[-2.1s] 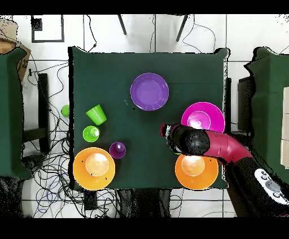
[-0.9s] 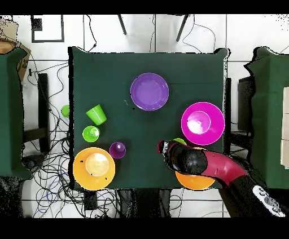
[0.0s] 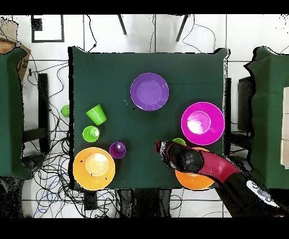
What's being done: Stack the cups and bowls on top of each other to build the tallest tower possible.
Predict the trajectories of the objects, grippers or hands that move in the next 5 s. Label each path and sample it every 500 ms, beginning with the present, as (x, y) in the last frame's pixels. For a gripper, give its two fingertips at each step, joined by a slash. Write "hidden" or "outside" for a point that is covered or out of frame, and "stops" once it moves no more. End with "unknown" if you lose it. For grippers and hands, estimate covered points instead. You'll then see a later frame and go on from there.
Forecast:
green plastic cup: (178, 146) (183, 142) (179, 146) (178, 147) hidden hidden (178, 147) stops
gripper: (158, 144)/(165, 146) (172, 143)/(180, 146) (179, 143)/(187, 145) (174, 137)/(182, 140) (167, 136)/(175, 139) (168, 135)/(175, 137) (169, 135)/(177, 137) (170, 134)/(177, 137) (168, 134)/(176, 137) (169, 135)/(176, 137) (171, 137)/(179, 139)

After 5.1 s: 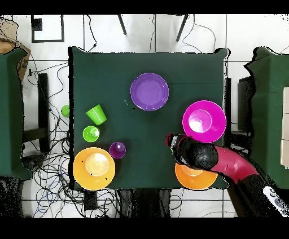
gripper: (171, 137)/(179, 140) (165, 139)/(173, 142) (158, 142)/(166, 144) (158, 143)/(166, 146) (168, 145)/(176, 148) (172, 134)/(180, 137) (165, 129)/(173, 131) (167, 128)/(174, 131) (170, 126)/(177, 129) (170, 127)/(178, 130) (168, 137)/(176, 140)

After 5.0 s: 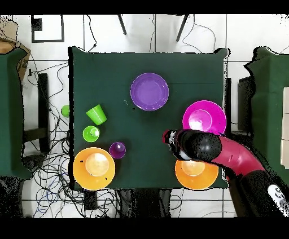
green plastic cup: hidden hidden (178, 147) (176, 147) (173, 148) (172, 150) (175, 148) (179, 147) (179, 147) (177, 148) (174, 151)
gripper: (168, 137)/(176, 140) (169, 143)/(177, 146) (167, 143)/(175, 146) (161, 149)/(168, 151) (158, 152)/(165, 154) (161, 152)/(168, 154) (176, 152)/(183, 155) (183, 153)/(190, 156) (176, 151)/(183, 154) (167, 150)/(174, 153) (164, 151)/(171, 154)

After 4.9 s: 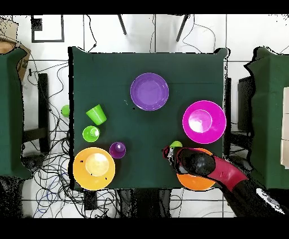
green plastic cup: (175, 150) (173, 156) (174, 154) (173, 148) (157, 140) (146, 143) (137, 147) (145, 136) hidden hidden hidden
gripper: (165, 151)/(171, 154) (167, 152)/(168, 152) (168, 152)/(168, 152) (165, 150)/(165, 150) (155, 140)/(155, 140) (144, 139)/(144, 139) (134, 144)/(134, 144) (138, 133)/(138, 133) (161, 107)/(161, 107) (173, 88)/(173, 88) (173, 85)/(173, 85)

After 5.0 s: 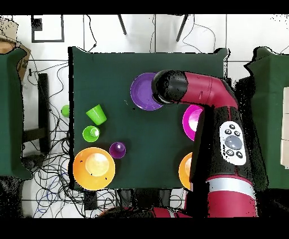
green plastic cup: hidden (169, 99) (166, 95) (161, 92) (155, 92) (153, 91) (154, 89) (154, 88) (154, 88) hidden hidden
gripper: (173, 85)/(173, 85) (168, 93)/(168, 93) (164, 90)/(164, 90) (159, 87)/(159, 87) (152, 87)/(152, 87) (150, 86)/(150, 86) (154, 82)/(154, 82) (154, 81)/(154, 81) (153, 81)/(153, 81) (153, 82)/(153, 82) (152, 84)/(152, 84)

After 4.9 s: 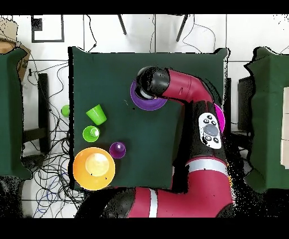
gripper: (152, 84)/(152, 84) (152, 85)/(152, 85) (152, 85)/(152, 85) (151, 84)/(152, 85) (148, 82)/(155, 87) (147, 82)/(155, 87) (144, 82)/(152, 87) (143, 82)/(151, 89) (160, 88)/(167, 96) (191, 105)/(197, 113) (198, 111)/(204, 118)

